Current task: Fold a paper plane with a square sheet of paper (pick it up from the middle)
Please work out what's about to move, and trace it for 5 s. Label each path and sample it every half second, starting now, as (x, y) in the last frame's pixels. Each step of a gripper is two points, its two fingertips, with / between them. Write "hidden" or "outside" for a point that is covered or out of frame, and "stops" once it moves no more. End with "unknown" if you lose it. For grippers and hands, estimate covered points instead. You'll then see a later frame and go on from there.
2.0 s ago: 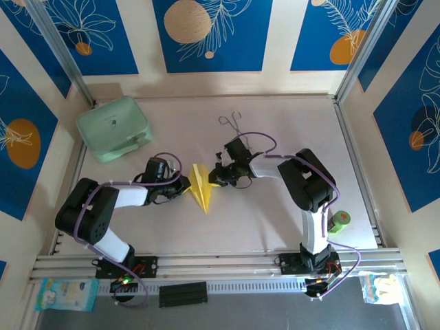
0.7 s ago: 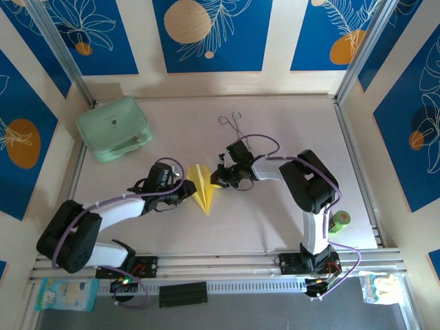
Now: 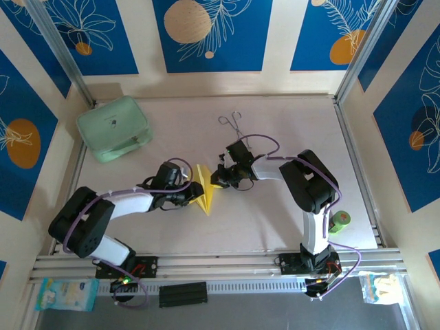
yellow paper plane: (202, 187) (202, 188) (202, 189) (201, 190) (200, 189) (199, 183) (198, 183) (197, 188) (200, 181) (212, 158) (212, 155)
robot's left gripper: (199, 197)/(204, 193) (204, 195)/(210, 192) (203, 197)/(209, 194) (201, 198)/(206, 196) (201, 197)/(203, 196) (197, 189)/(197, 189) (193, 191)/(195, 191) (194, 194)/(197, 194) (197, 187)/(197, 187) (208, 164)/(209, 164) (208, 161)/(212, 161)
robot's right gripper: (211, 184)/(212, 184) (210, 183)/(210, 183) (208, 185)/(208, 185) (208, 184)/(208, 184) (206, 183)/(212, 184) (222, 170)/(234, 173) (230, 171)/(241, 175) (230, 171)/(242, 176) (235, 171)/(247, 176) (247, 170)/(260, 176) (246, 171)/(258, 177)

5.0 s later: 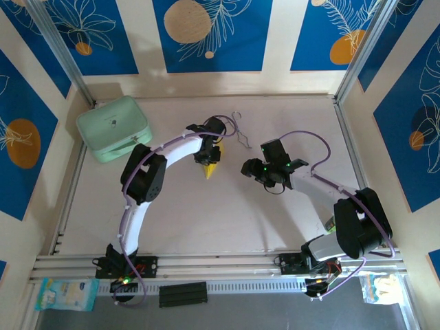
yellow paper plane: (212, 155) (212, 154) (211, 152) (207, 151) (204, 149) stops
robot's left gripper: (208, 161)/(212, 161) (206, 160)/(212, 160) (204, 160)/(212, 160) (200, 159)/(209, 158) (198, 158)/(207, 156) (197, 158)/(208, 155) (193, 144)/(209, 140) (129, 150)/(155, 140) (108, 172)/(132, 164) (122, 162)/(146, 161) (129, 159)/(153, 159)
robot's right gripper: (246, 171)/(258, 177) (246, 171)/(258, 177) (246, 173)/(258, 179) (246, 173)/(258, 178) (246, 173)/(258, 179) (246, 173)/(258, 179) (250, 167)/(263, 173) (277, 139)/(300, 146) (293, 164)/(316, 170) (285, 155)/(309, 157) (279, 157)/(301, 157)

